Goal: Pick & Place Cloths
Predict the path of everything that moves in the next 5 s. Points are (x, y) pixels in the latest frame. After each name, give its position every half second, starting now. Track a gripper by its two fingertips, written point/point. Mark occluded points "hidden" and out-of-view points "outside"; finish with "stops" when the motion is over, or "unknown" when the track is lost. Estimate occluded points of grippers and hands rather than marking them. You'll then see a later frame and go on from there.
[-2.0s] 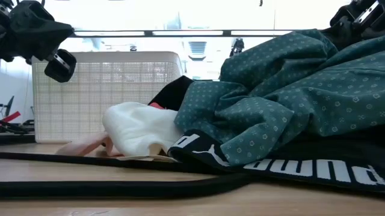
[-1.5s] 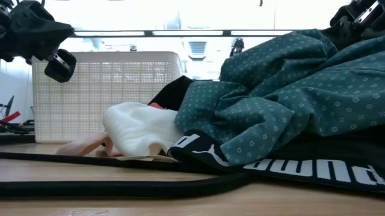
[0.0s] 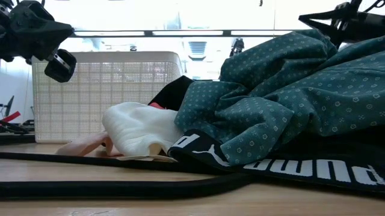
teal patterned cloth: (292, 95) (292, 95) (292, 95) (291, 95) (290, 98) (284, 82) (264, 48) (243, 36) (228, 42) (200, 46) (168, 50)
robot's right gripper: (296, 19)/(296, 19) outside/(304, 3) outside/(300, 20) (348, 37)/(316, 70) (347, 104)/(327, 110) (304, 47)/(304, 48) outside outside outside outside outside

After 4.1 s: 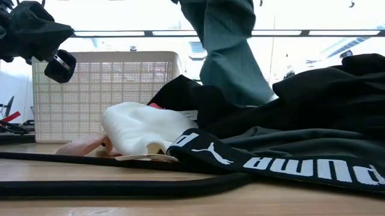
teal patterned cloth: (225, 43) (194, 47) (162, 51) (143, 62) (143, 84) (143, 92) (144, 91) (144, 90) (144, 79) (134, 86) hidden
robot's right gripper: outside outside outside outside/(141, 8) (193, 11)/(198, 22) (188, 49)/(195, 58) (188, 81)/(197, 82) (186, 66)/(186, 67) outside (141, 30)/(142, 31) (147, 9)/(154, 22)

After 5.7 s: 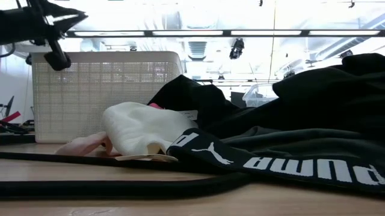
large black garment: (271, 98) (271, 98) (271, 98) (271, 98) (271, 98) (271, 99) (271, 100) (271, 100) (269, 97) (248, 78) (203, 52)
robot's left gripper: (90, 21)/(89, 19) outside outside outside (213, 21)/outside (215, 82)/(229, 69) (212, 117)/(229, 111) (213, 121)/(227, 117) (219, 119)/(219, 119) (209, 21)/(209, 20) outside

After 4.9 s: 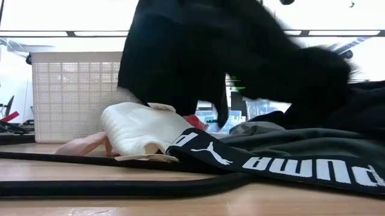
large black garment: (220, 58) (135, 29) (103, 25) (115, 41) (133, 58) (130, 68) (128, 78) stops
small black garment: (342, 108) (342, 108) (342, 108) (342, 108) (342, 108) (342, 108) (342, 108) (342, 108) (342, 108) (342, 109) (315, 86)
robot's left gripper: outside outside outside outside (145, 25)/(146, 24) (126, 48)/(134, 45) (122, 33)/(135, 21) (139, 8)/outside outside outside outside
robot's right gripper: outside outside outside outside outside outside outside outside (343, 49)/(343, 73) (363, 88)/(362, 93) (308, 6)/(308, 6)

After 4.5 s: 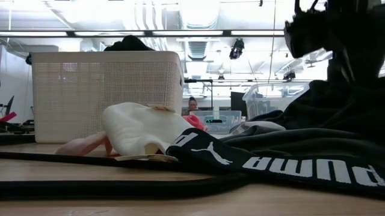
small black garment: (342, 109) (315, 86) (288, 63) (277, 56) (276, 61) (276, 65) (277, 95) (278, 119) stops
robot's right gripper: (363, 88)/(362, 93) (308, 6)/(308, 6) outside outside outside (260, 15)/(260, 15) (260, 27)/(261, 27) (260, 35)/(266, 38) (276, 10)/(277, 23) (354, 1)/(337, 26) outside

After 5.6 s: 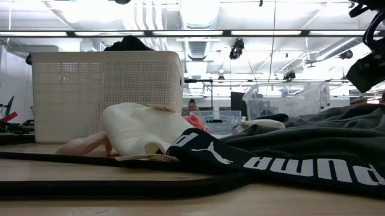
white garment with tag: hidden (365, 70) (324, 47) (276, 25) (274, 33) (285, 59) (289, 81) (294, 100) (294, 100) (292, 101) (277, 98)
robot's right gripper: outside outside (312, 5)/(312, 5) outside (268, 14)/(268, 14) (277, 44)/(277, 44) (278, 68)/(280, 68) (279, 70)/(284, 69) (302, 74)/(308, 72) (310, 85)/(311, 84) (268, 74)/(268, 74)

